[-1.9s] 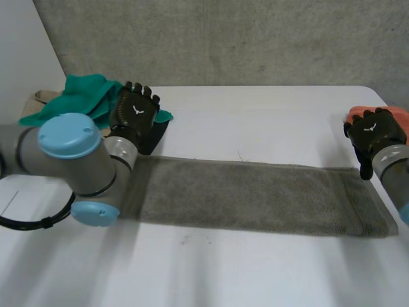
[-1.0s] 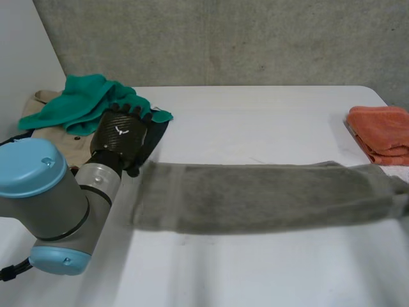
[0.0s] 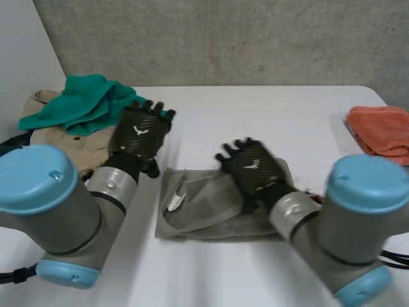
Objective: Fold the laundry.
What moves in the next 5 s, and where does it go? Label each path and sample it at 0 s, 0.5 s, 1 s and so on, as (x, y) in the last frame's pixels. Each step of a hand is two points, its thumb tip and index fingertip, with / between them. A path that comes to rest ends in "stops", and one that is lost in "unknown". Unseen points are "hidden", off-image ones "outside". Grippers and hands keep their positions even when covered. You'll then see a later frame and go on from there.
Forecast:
gray towel: (225, 203) (226, 203) (228, 202) (229, 202) (222, 199) (216, 207) (217, 210) (215, 211) (211, 207) (223, 185) (303, 124)
left robot hand: (154, 175)/(172, 113) (169, 183)/(188, 124) (185, 192)/(204, 136) (186, 196)/(204, 144) (151, 184)/(164, 123) (180, 173)/(192, 106) (196, 223)/(210, 162) (206, 204)/(231, 138) (216, 200)/(259, 129) (212, 194)/(256, 124) (201, 179)/(245, 109)
right robot hand: (247, 210)/(219, 157) (263, 220)/(241, 169) (279, 230)/(264, 181) (293, 232)/(283, 193) (237, 207)/(223, 177) (243, 187)/(229, 127) (252, 214)/(233, 162) (251, 216)/(228, 161) (238, 247)/(212, 200) (246, 206)/(227, 171) (319, 128)/(303, 97)

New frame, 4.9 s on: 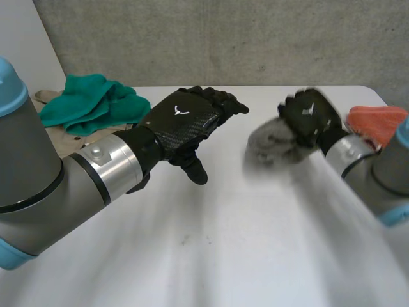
gray towel: (284, 138) (377, 70) (385, 120) stops
green towel: (95, 106) (95, 106) (95, 106) (95, 106) (95, 106) (95, 105) (98, 106) (102, 107) (136, 75) (176, 136) (192, 160)
left robot hand: (202, 181)/(247, 111) (197, 173)/(238, 102) (197, 173)/(238, 104) (197, 171)/(239, 100) (127, 106)/(136, 34) (95, 151)/(111, 106) (89, 133)/(103, 87) (95, 116)/(99, 82) (131, 61)/(139, 29) (152, 119)/(166, 64) (136, 145)/(150, 87)
right robot hand: (299, 142)/(281, 112) (399, 74)/(389, 40) outside outside (360, 75)/(361, 1) (315, 158)/(293, 102) (298, 187)/(275, 133) (298, 191)/(278, 137) (300, 192)/(280, 139) (307, 194)/(286, 138) (257, 193)/(241, 143)

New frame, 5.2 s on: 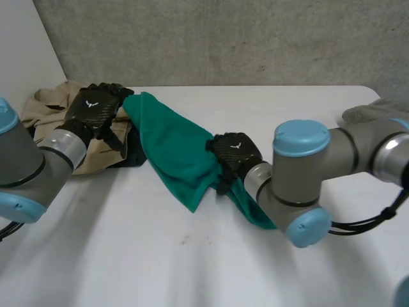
green towel: (192, 160) (230, 165) (257, 186) (277, 174) (286, 164) (272, 166) (247, 185) (239, 190) (237, 189) (233, 186) (228, 169)
left robot hand: (120, 148)/(132, 93) (116, 146)/(130, 88) (153, 154)/(173, 107) (185, 163)/(211, 118) (192, 155)/(211, 121) (184, 166)/(202, 124) (179, 183)/(201, 122) (150, 183)/(168, 137) (135, 180)/(152, 146) (125, 168)/(141, 138) (112, 148)/(123, 119)
right robot hand: (221, 191)/(208, 146) (297, 185)/(279, 153) (333, 217)/(310, 187) (329, 162)/(308, 133) (337, 130)/(323, 99) (352, 129)/(340, 106) (342, 147)/(323, 110) (354, 190)/(326, 138) (345, 224)/(315, 173) (322, 209)/(301, 173) (315, 173)/(301, 149)

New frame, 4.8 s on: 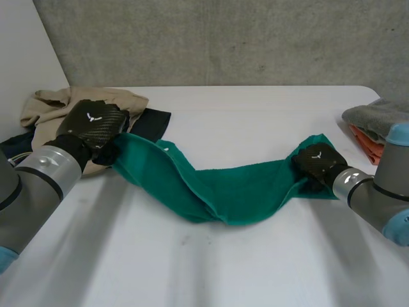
green towel: (227, 184) (230, 148) (232, 112) (235, 77) (236, 120) (236, 164) (236, 207) (231, 173) (226, 140) (228, 172) (234, 181)
left robot hand: (113, 157)/(125, 128) (109, 134)/(119, 106) (105, 111)/(113, 83) (101, 88)/(107, 61) (95, 148)/(107, 120) (89, 208)/(108, 179) (83, 267)/(109, 239) (95, 215)/(113, 187) (107, 163)/(118, 136) (93, 206)/(112, 173) (107, 188)/(123, 159)
right robot hand: (308, 186)/(295, 162) (325, 154)/(310, 128) (342, 123)/(325, 93) (359, 91)/(341, 59) (370, 144)/(350, 114) (382, 197)/(359, 169) (393, 251)/(367, 224) (371, 206)/(350, 180) (349, 162)/(333, 136) (365, 199)/(343, 172) (357, 180)/(339, 156)

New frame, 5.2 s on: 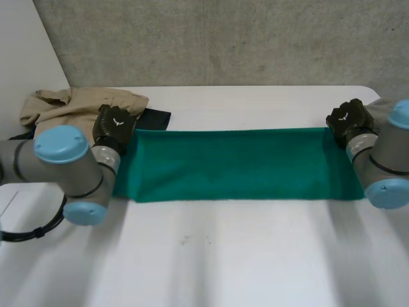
green towel: (236, 166) (238, 171) (240, 172) (252, 175) (265, 184) (249, 183) (232, 183) (220, 184) (214, 188) (214, 192) (213, 194)
left robot hand: (125, 148)/(134, 123) (130, 152)/(145, 100) (138, 173)/(148, 114) (135, 172)/(145, 113) (125, 162)/(136, 103) (140, 173)/(151, 116) (156, 185)/(167, 130) (159, 185)/(170, 129) (157, 177)/(169, 115) (196, 197)/(209, 138) (195, 211)/(217, 153)
right robot hand: (341, 143)/(328, 122) (344, 153)/(333, 105) (358, 195)/(346, 163) (368, 178)/(357, 155) (353, 151)/(336, 125) (330, 172)/(314, 145) (306, 193)/(293, 165) (258, 211)/(242, 184) (200, 216)/(179, 185) (249, 191)/(234, 139) (249, 205)/(228, 158)

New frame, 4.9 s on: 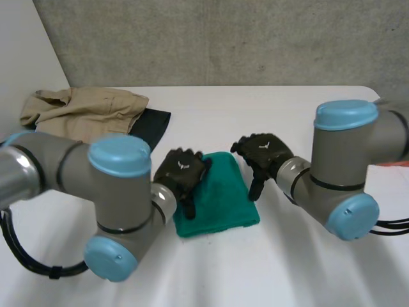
green towel: (214, 194) (211, 194) (201, 183) (256, 164) (310, 144) (367, 124) (400, 112) stops
khaki shorts: (83, 130) (83, 130) (83, 130) (83, 130) (83, 130) (83, 130) (83, 130) (84, 129) (85, 127) (86, 125) (180, 167)
left robot hand: (190, 216)/(208, 162) (214, 189)/(252, 118) (210, 185)/(249, 118) (200, 175)/(239, 107) (192, 167)/(231, 99) (192, 168)/(232, 101) (192, 169)/(232, 102) (178, 167)/(214, 105) (144, 164)/(169, 117) (109, 162)/(124, 129) (211, 178)/(239, 126)
right robot hand: (253, 197)/(233, 150) (235, 239)/(212, 192) (222, 208)/(206, 173) (276, 173)/(259, 143) (318, 146)/(302, 119) outside outside outside outside (298, 191)/(282, 136) (328, 176)/(323, 120)

